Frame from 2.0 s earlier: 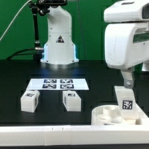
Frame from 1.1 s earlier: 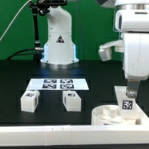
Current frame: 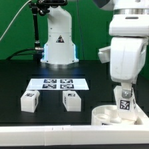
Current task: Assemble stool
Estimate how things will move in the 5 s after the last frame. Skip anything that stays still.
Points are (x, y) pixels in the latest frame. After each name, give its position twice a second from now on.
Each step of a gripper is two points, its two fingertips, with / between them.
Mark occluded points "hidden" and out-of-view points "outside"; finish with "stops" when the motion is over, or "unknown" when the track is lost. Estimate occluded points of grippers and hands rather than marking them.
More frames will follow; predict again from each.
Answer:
white stool leg: (126, 104) (127, 104) (129, 104) (130, 104) (130, 104) (131, 104) (132, 105) (132, 105) (133, 106) (131, 104) (129, 103)
round white stool seat: (114, 118) (114, 118) (114, 118) (114, 118) (114, 118) (114, 118) (114, 117) (113, 116) (113, 114) (112, 114) (111, 115)
gripper: (127, 96)/(130, 92) (122, 96)/(133, 93) (123, 94)/(138, 93) (123, 94)/(139, 94) (122, 93)/(138, 95) (126, 92)/(138, 95) (129, 92)/(138, 96) (133, 93)/(133, 97) (136, 92)/(132, 97) (142, 91)/(137, 95) (142, 87)/(136, 94)

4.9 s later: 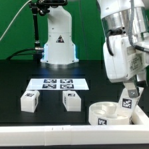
gripper: (142, 90)/(136, 95) (141, 75)/(136, 81) (127, 78)/(133, 83) (113, 76)/(121, 80) (100, 80)/(125, 82) (94, 81)/(125, 80) (89, 82)/(119, 81) (78, 86)/(107, 85) (54, 96)/(82, 95) (56, 95)/(84, 94) (57, 92)/(83, 92)

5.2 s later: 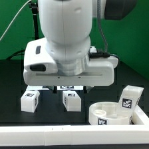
white stool leg: (72, 100) (72, 100) (72, 100) (72, 100) (71, 100) (70, 99) (70, 87) (71, 81) (73, 81) (75, 83) (77, 85)
gripper: (57, 92)/(83, 92) (57, 93)/(82, 92) (57, 98)/(82, 98) (57, 105)/(82, 104) (60, 105)/(79, 105) (62, 105)/(74, 105) (62, 87)/(76, 86) (63, 85)/(76, 84) (67, 81)/(83, 80) (64, 82)/(80, 82) (66, 81)/(82, 82)

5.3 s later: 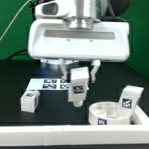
white stool leg: (129, 103) (129, 103) (129, 103) (129, 103) (130, 103) (130, 102) (130, 102) (130, 100) (130, 99) stops
white stool leg: (79, 86) (92, 86) (98, 89) (99, 90) (100, 91) (104, 92) (105, 94) (106, 96) (105, 97) stops
gripper: (78, 82)/(93, 82) (90, 81)/(105, 81) (90, 83)/(105, 84) (91, 84)/(106, 85) (94, 84)/(109, 85) (98, 85)/(113, 86) (99, 87)/(114, 88) (101, 89)/(116, 90) (100, 91)/(114, 92) (94, 89)/(116, 90) (80, 73)/(111, 74)

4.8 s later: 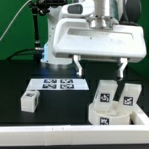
gripper: (85, 77)/(115, 79) (80, 71)/(112, 73) (76, 72)/(107, 71) (82, 71)/(112, 69) (88, 76)/(116, 72) (93, 78)/(111, 74) (97, 79)/(107, 74) (104, 85)/(105, 78) (102, 94)/(103, 85) (101, 91)/(102, 87) (99, 91)/(104, 87)

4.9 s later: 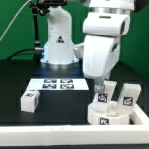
white stool leg: (128, 100) (127, 101) (127, 101) (128, 100) (130, 100) stops
white stool leg: (103, 98) (103, 98) (102, 98) (102, 98) (101, 99) (102, 98) (103, 98) (101, 98) (98, 99) stops
gripper: (100, 91)/(103, 87) (96, 91)/(105, 88) (94, 90)/(108, 89) (97, 89)/(112, 90) (97, 89)/(112, 91) (100, 89)/(111, 92) (106, 89)/(109, 92) (106, 89)/(104, 93) (109, 80)/(107, 86) (103, 81)/(115, 86) (102, 78)/(127, 81)

